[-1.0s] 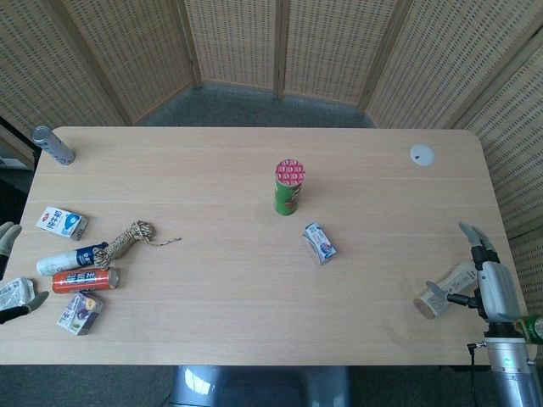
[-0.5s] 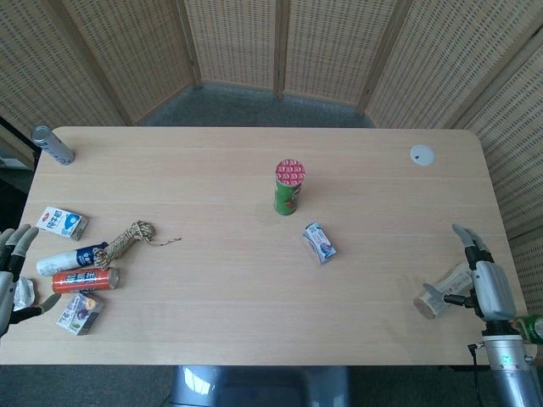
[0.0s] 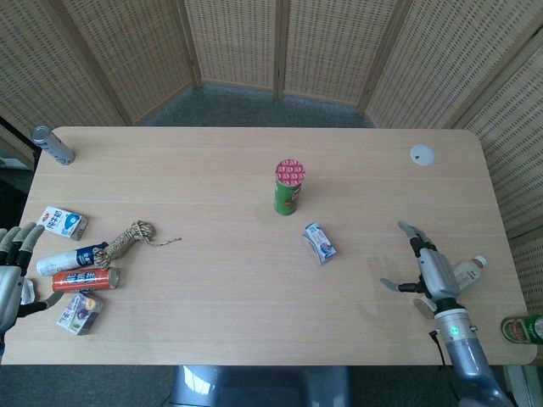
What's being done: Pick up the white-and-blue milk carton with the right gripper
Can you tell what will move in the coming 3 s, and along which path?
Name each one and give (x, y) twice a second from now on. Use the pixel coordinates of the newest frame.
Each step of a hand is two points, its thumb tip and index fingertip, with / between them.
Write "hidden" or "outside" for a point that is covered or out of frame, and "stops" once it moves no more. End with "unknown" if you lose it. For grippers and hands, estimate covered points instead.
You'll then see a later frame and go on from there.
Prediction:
small white-and-blue milk carton: (320, 242) (320, 242) (320, 242) (320, 242) (319, 243) (322, 239) (332, 231)
left robot hand: (63, 292)/(43, 226) (59, 288)/(37, 224) (54, 286)/(31, 221) (54, 286)/(31, 221) (52, 284)/(28, 220) (55, 286)/(32, 221) (60, 289)/(40, 224)
right robot hand: (381, 280)/(399, 223) (339, 268)/(356, 216) (317, 259)/(335, 211) (309, 255)/(327, 212) (310, 252)/(324, 235) (314, 245)/(329, 233) (326, 241)/(340, 225)

